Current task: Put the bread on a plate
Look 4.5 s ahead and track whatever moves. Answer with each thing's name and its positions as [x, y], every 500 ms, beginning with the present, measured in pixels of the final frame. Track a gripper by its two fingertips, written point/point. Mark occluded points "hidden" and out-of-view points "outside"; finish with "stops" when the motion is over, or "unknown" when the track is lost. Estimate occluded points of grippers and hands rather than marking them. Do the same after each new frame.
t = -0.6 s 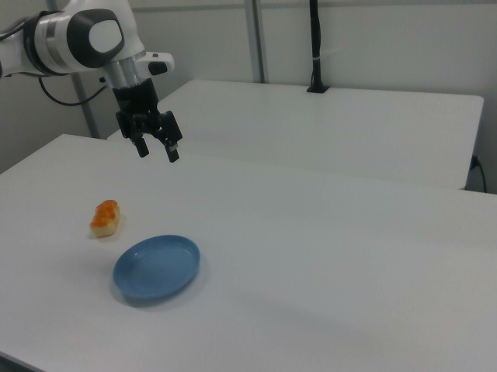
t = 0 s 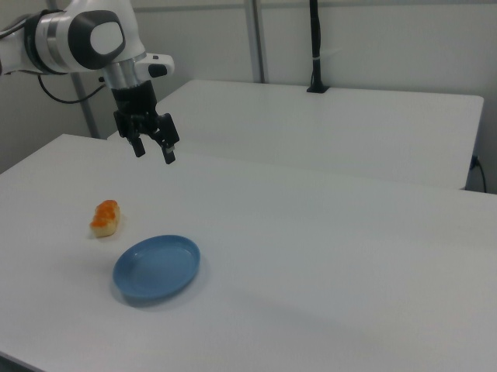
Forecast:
bread roll: [106, 219] [106, 219] [106, 219] [106, 219] [107, 218] [108, 217] [128, 204] [137, 216] [140, 240] [143, 265]
gripper: [170, 162]/[143, 156] [161, 175]/[133, 170] [121, 193]/[92, 190] [108, 219]/[78, 218] [119, 222]/[92, 223] [117, 220]/[99, 220] [128, 193]/[110, 193] [161, 236]/[141, 236] [161, 256]/[134, 256] [161, 211]/[131, 207]

